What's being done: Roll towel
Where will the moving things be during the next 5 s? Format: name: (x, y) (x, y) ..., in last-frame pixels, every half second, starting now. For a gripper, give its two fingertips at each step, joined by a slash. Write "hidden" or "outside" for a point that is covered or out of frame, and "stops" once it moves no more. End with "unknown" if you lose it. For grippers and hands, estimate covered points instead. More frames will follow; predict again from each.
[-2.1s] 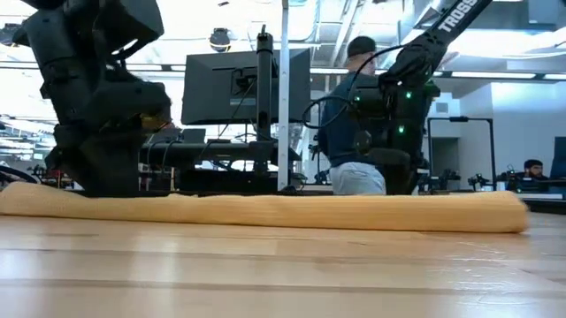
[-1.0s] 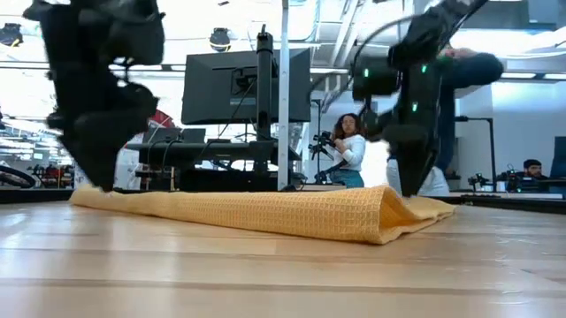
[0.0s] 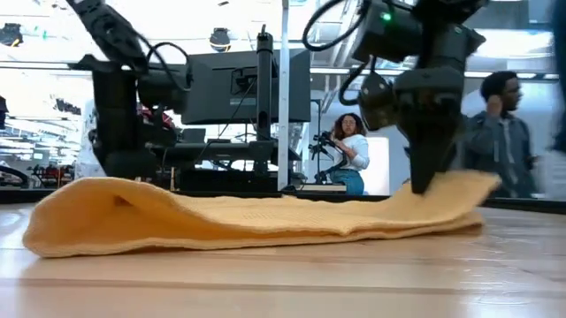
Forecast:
yellow waffle-weave towel: (252, 217) (256, 219) (252, 218) (230, 215) (225, 215) (225, 215) (225, 215) (225, 218) (223, 220) (218, 221) (214, 222)
robot's left gripper: (123, 191)/(127, 198) (131, 175)/(140, 177) (127, 201)/(135, 205) (138, 187)/(144, 192) (187, 135)/(189, 133) (166, 79)/(160, 58) (144, 144)/(138, 116) (70, 252)/(41, 245) (62, 238)/(26, 226) (19, 252)/outside outside
robot's right gripper: (418, 194)/(421, 202) (430, 194)/(435, 200) (426, 227)/(439, 232) (395, 204)/(406, 216) (359, 160)/(362, 171) (410, 138)/(397, 150) (445, 120)/(420, 138) (458, 131)/(429, 145) (430, 176)/(397, 178) (402, 270)/(378, 256) (413, 275)/(386, 260)

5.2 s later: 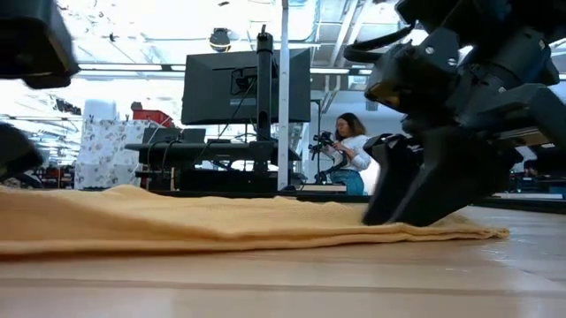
yellow waffle-weave towel: (212, 223) (208, 224) (208, 225) (208, 225) (208, 226) (208, 227) (208, 227) (210, 227) (211, 226) (213, 224) (219, 211)
robot's left gripper: outside (130, 136)/(106, 79) (26, 118)/outside outside outside outside outside outside outside (14, 257)/outside outside
robot's right gripper: (403, 245)/(377, 236) (397, 51)/(372, 66) (510, 151)/(461, 138) (454, 167)/(417, 152) (446, 172)/(413, 159) (430, 171)/(404, 160) (471, 254)/(430, 227) (486, 178)/(438, 163) (476, 262)/(434, 229) (468, 268)/(429, 234) (460, 261)/(449, 251)

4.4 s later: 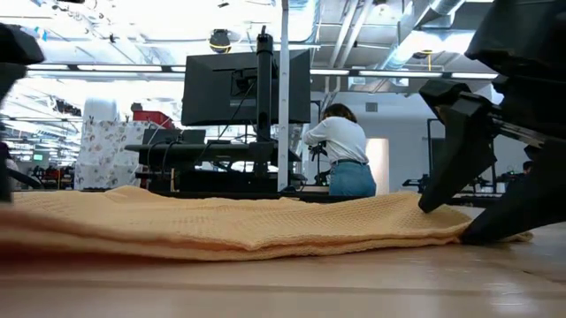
yellow waffle-weave towel: (212, 226) (218, 214) (223, 201) (226, 189) (232, 199) (232, 204) (225, 247) stops
robot's right gripper: (467, 268)/(429, 234) (465, 266)/(441, 246) (504, 248)/(503, 248) (564, 214)/(564, 214) (535, 173)/(535, 173) outside outside/(553, 176) outside outside/(547, 161) outside/(544, 159) outside/(540, 154)

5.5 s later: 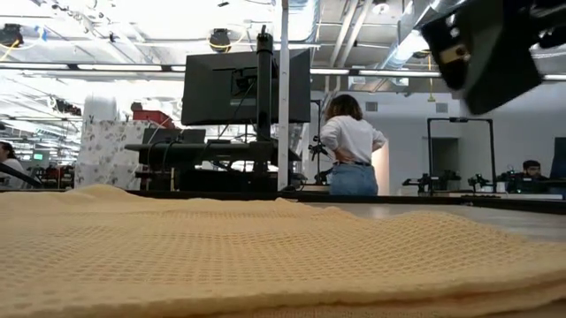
yellow waffle-weave towel: (228, 249) (230, 248) (226, 245) (223, 245) (223, 246) (228, 218) (239, 164) (235, 180) (227, 215) (217, 235) (217, 235)
robot's right gripper: outside/(480, 111) outside/(444, 240) (529, 313)/(456, 257) outside/(486, 286) (535, 307)/(534, 306) outside outside (494, 149)/(494, 149) (407, 183)/(407, 183) (401, 204)/(393, 210) (365, 128)/(349, 150)

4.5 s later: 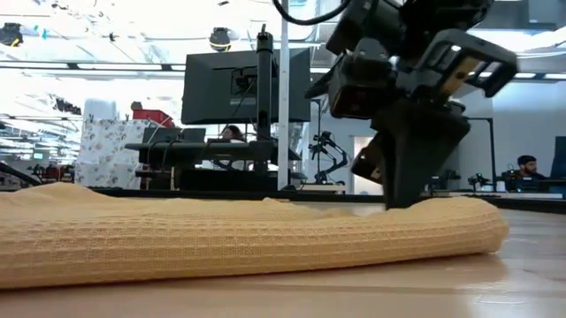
yellow waffle-weave towel: (217, 235) (217, 235) (217, 233) (220, 228) (222, 224) stops
robot's left gripper: outside outside outside (44, 220)/(41, 229) (118, 131)/(115, 129) (119, 65)/(110, 50) outside outside outside outside outside
robot's right gripper: (401, 204)/(393, 210) (365, 128)/(349, 150) (324, 208)/(318, 209) (355, 227)/(350, 227) (360, 134)/(360, 147) (327, 54)/(326, 82) outside/(375, 27) (341, 141)/(327, 144) (346, 140)/(329, 144) (340, 200)/(330, 176) (377, 239)/(357, 202)

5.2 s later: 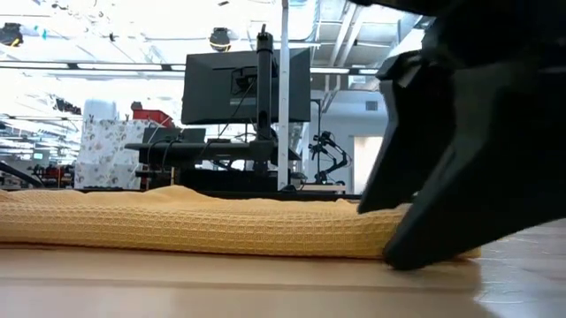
yellow waffle-weave towel: (223, 224) (214, 222) (208, 218) (225, 200) (243, 181) (255, 171) (249, 194) (243, 212) (242, 213) stops
robot's left gripper: outside outside outside outside outside outside (9, 173)/(9, 173) (10, 188)/(10, 188) (18, 189)/(18, 189) (19, 188)/(19, 188) (42, 189)/(40, 188)
robot's right gripper: (397, 265)/(369, 220) (371, 270)/(355, 229) (371, 272)/(360, 247) (393, 292)/(393, 291) (533, 301)/(532, 301) (518, 102)/(517, 102) (427, 201)/(427, 201) (395, 207)/(395, 207) (401, 133)/(405, 163) (318, 42)/(316, 81) (346, 185)/(348, 213)

